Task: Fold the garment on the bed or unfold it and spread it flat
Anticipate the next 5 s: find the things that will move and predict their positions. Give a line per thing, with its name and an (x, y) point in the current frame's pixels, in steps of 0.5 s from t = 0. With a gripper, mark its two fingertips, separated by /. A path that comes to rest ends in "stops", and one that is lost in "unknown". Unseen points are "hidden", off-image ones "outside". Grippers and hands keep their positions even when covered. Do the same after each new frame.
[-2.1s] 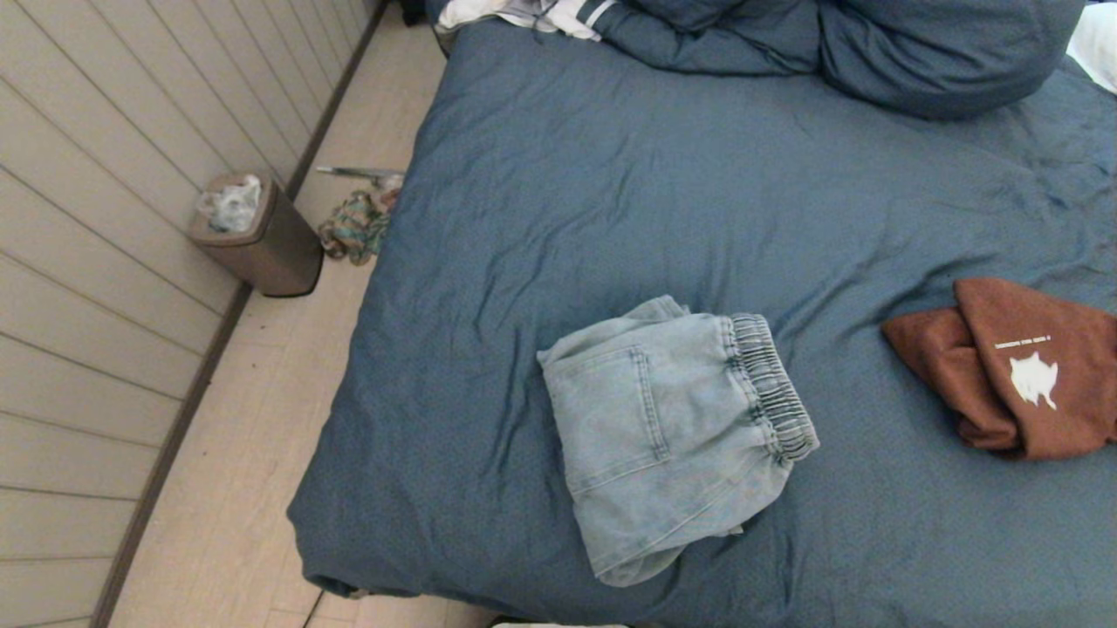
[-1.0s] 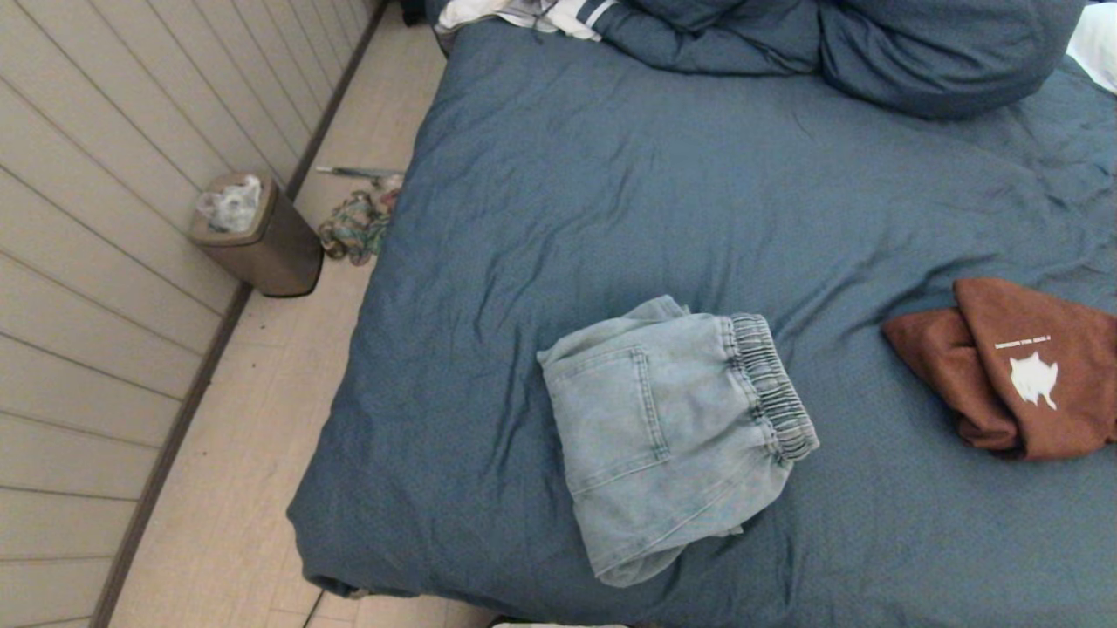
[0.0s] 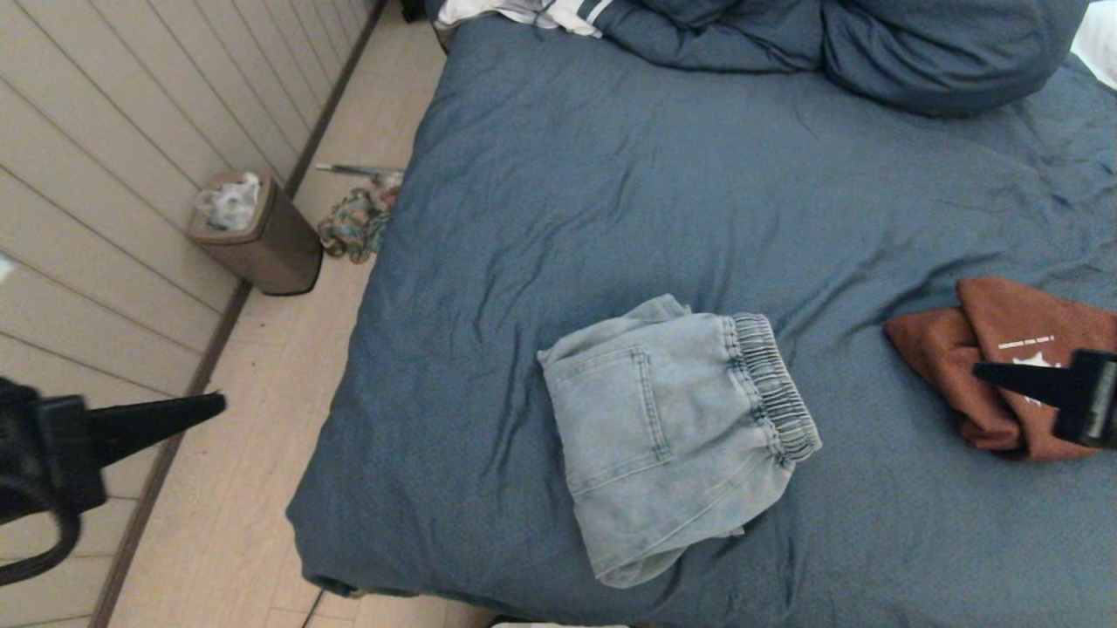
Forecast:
light blue denim shorts: (672, 436) (672, 436) (672, 438) (672, 438) (661, 438) (631, 441) (597, 442) (567, 453) (553, 469) (557, 472) (560, 476)
robot's left gripper: (217, 397)/(218, 397) (456, 387)/(458, 387) (459, 415)/(461, 415) (450, 420)/(452, 420) (448, 419)/(450, 419) (444, 413)/(445, 413) (421, 388)/(422, 388) (386, 359)/(387, 358) (356, 340)/(357, 339) stops
robot's right gripper: (971, 369)/(974, 370) (769, 401)/(781, 400) (721, 440)/(767, 426) (711, 441)/(743, 431) (707, 419)/(710, 418) (629, 417)/(632, 415) (517, 449)/(520, 447) (435, 498)/(438, 495) (397, 572)/(401, 568) (383, 620)/(431, 565) (438, 593)/(511, 514)

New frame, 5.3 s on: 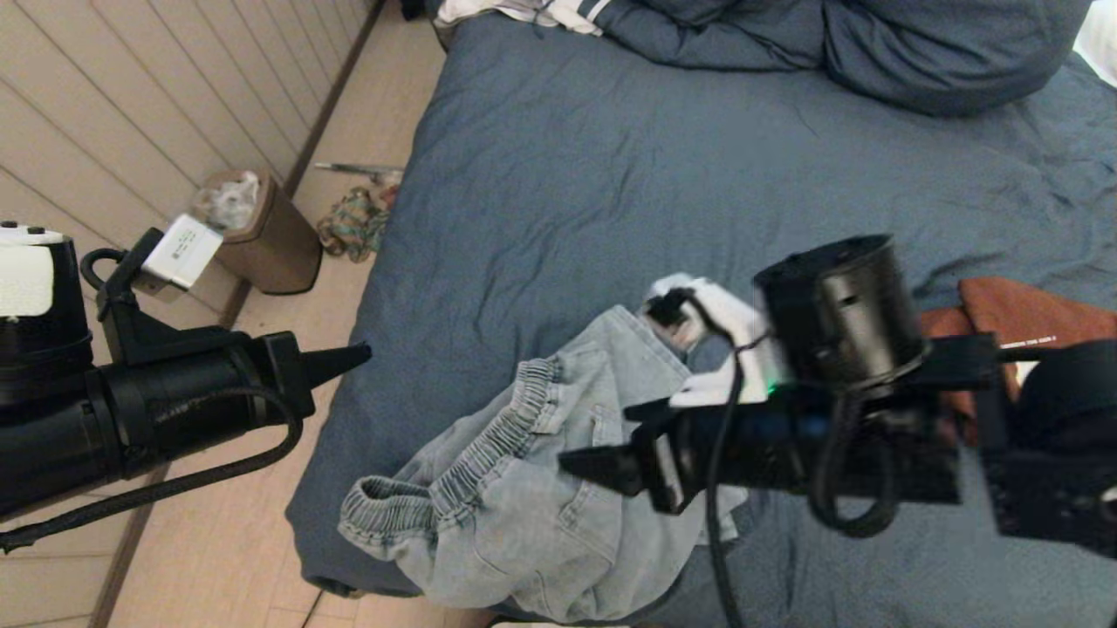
robot's left gripper: (364, 350)/(366, 350) (396, 375)/(397, 375) (441, 408)/(443, 407) (445, 417)/(449, 417) (452, 410)/(500, 405) (485, 381)/(548, 373) (506, 396)/(581, 393) (510, 412)/(589, 413) (528, 416)/(564, 417) (540, 417)/(542, 417) (521, 410)/(523, 410)
robot's right gripper: (554, 469)/(623, 416) (696, 343)/(717, 333) (713, 326)/(715, 325) (730, 310)/(732, 310) (746, 300)/(748, 299) (750, 297)/(752, 296) (754, 293)/(756, 292) (754, 294)/(757, 294) (753, 295)/(756, 295) (751, 298)/(754, 298) (743, 305)/(745, 305)

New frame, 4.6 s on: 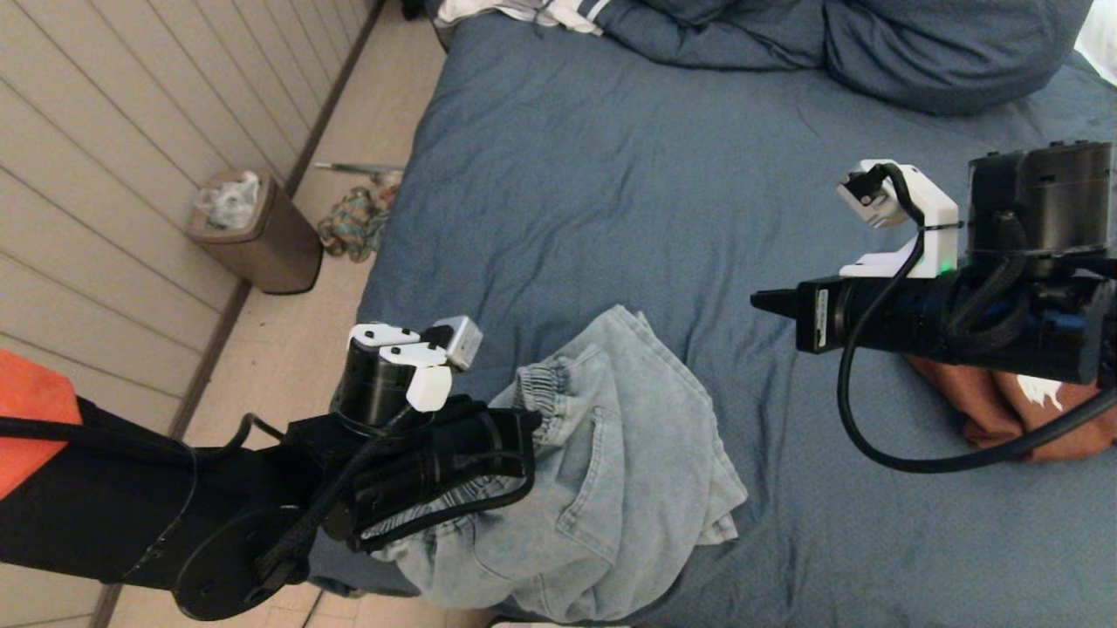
robot's left gripper: (538, 418)/(540, 418) (515, 406)/(517, 406) (497, 397)/(499, 397) (483, 397)/(485, 397) (484, 406)/(486, 406) (486, 414)/(488, 414) (490, 420)/(492, 420) (493, 423)/(495, 424) stops
robot's right gripper: (751, 299)/(753, 299) (738, 311)/(740, 310) (709, 336)/(711, 335) (672, 349)/(674, 349) (624, 341)/(658, 330) (591, 320)/(645, 306) (576, 318)/(638, 302) (570, 324)/(633, 307) (567, 308)/(633, 293) (561, 298)/(629, 283) (548, 320)/(615, 303)

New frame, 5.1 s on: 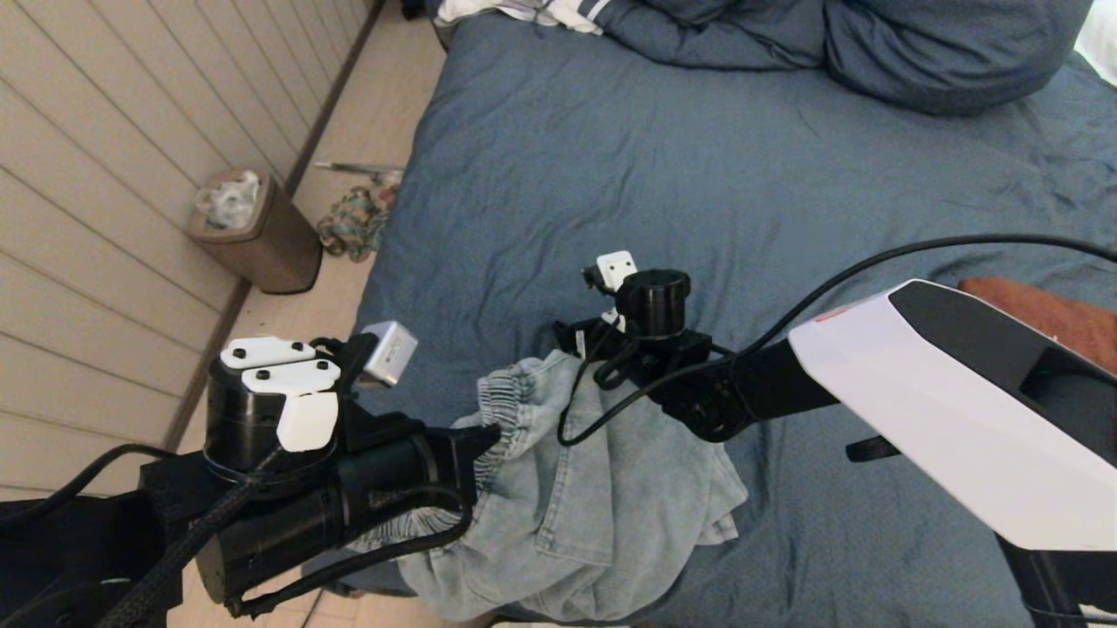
light blue denim shorts: (560, 476) (560, 476) (560, 476) (557, 472) (545, 464) (519, 427) (450, 338) (440, 314) (414, 259) (411, 220) (393, 215)
robot's left gripper: (495, 431)/(498, 431) (495, 432)/(498, 432) (496, 430)/(498, 430) (491, 419)/(493, 419) (423, 368)/(426, 368) (312, 327)/(314, 327) (63, 222)/(63, 221) outside outside stops
robot's right gripper: (551, 323)/(617, 306) (563, 323)/(608, 312) (584, 313)/(590, 312) (591, 301)/(596, 300) (634, 289)/(641, 287) (673, 270)/(681, 268) (763, 190)/(771, 188) (884, 120)/(892, 120) (986, 34)/(991, 37) (965, 26)/(970, 29) (906, 44)/(913, 46)

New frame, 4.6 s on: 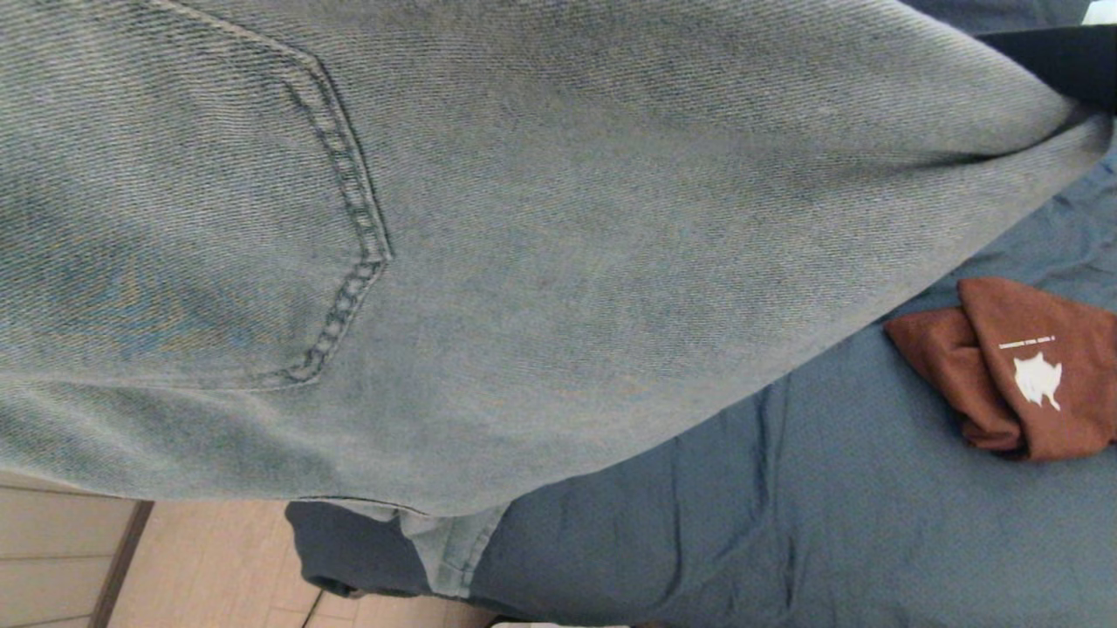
light blue denim shorts: (410, 213) (388, 215) (366, 218) (359, 214) (403, 233) (460, 259) (495, 286) (495, 310) stops
robot's left gripper: outside outside outside outside outside outside (405, 63)/(407, 62) (432, 129)/(462, 122) (373, 98)/(431, 74) (351, 208)/(352, 207) (356, 350)/(357, 349)
robot's right gripper: (954, 32)/(961, 35) (895, 49)/(902, 51) (875, 48)/(882, 50) (838, 60)/(846, 63) (783, 119)/(792, 120) (739, 131)/(747, 132) (715, 162)/(722, 162) (703, 180)/(742, 183) (720, 156)/(782, 163) (763, 210)/(765, 210) (760, 317)/(763, 317)

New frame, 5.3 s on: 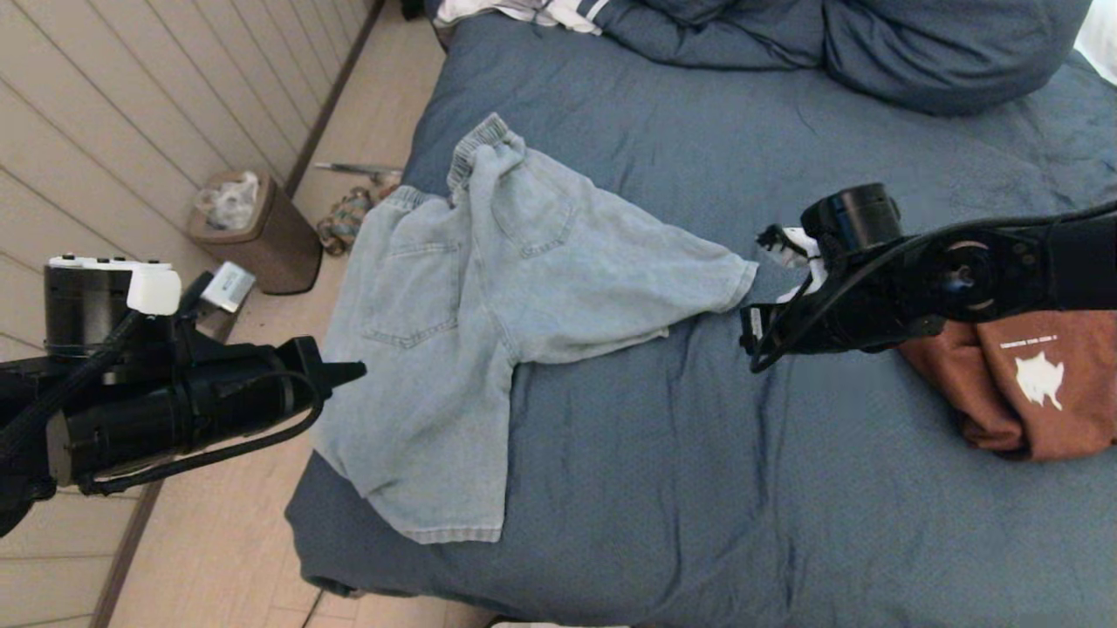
robot's right gripper: (740, 342)/(742, 342) (665, 339)/(699, 335) (625, 332)/(677, 325) (617, 336)/(674, 328) (625, 343)/(684, 332) (641, 338)/(701, 325) (641, 327)/(703, 316) (636, 296)/(700, 297) (633, 261)/(698, 269) (636, 277)/(704, 282) (636, 290)/(708, 292)

